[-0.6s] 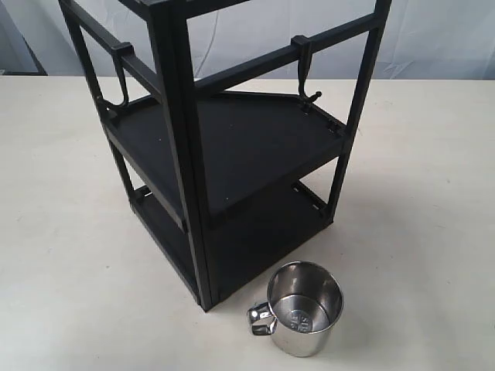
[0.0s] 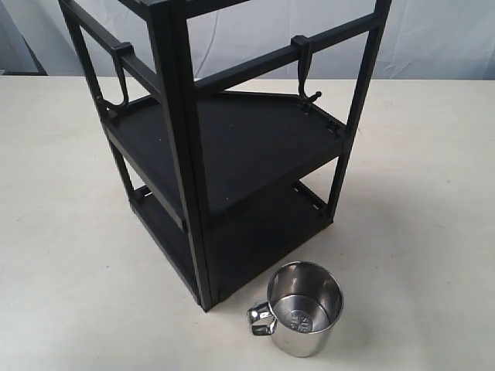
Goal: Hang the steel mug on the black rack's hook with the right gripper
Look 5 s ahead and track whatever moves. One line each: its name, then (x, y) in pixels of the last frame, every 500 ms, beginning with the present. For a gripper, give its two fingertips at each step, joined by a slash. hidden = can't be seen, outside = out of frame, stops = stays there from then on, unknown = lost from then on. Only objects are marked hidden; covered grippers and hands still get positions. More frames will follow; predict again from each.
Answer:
steel mug: (301, 309) (301, 309) (301, 309) (301, 309) (301, 309) (303, 307) (307, 299) (313, 283) (337, 152) (329, 146) (327, 145)
robot's right gripper: outside outside (478, 158)/(478, 158) (384, 239)/(384, 239) (331, 276)/(367, 264) (322, 276)/(355, 265) (333, 278)/(338, 277) (344, 275)/(346, 275) (365, 169)/(366, 170) (352, 166)/(352, 168) (350, 165)/(351, 167)

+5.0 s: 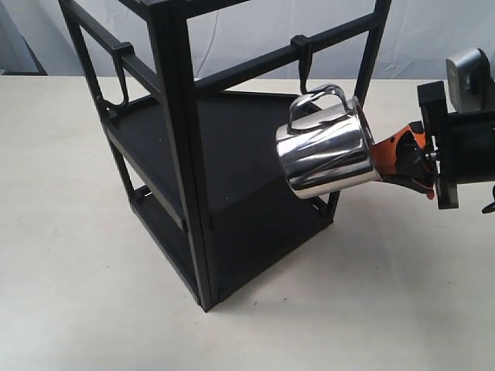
robot's right gripper: (350, 165)/(351, 167) (348, 149)/(361, 173) (345, 150)/(358, 176) (351, 147)/(365, 171) (371, 174)/(391, 193) (425, 197)/(427, 197) (450, 199)/(450, 199) outside outside outside outside

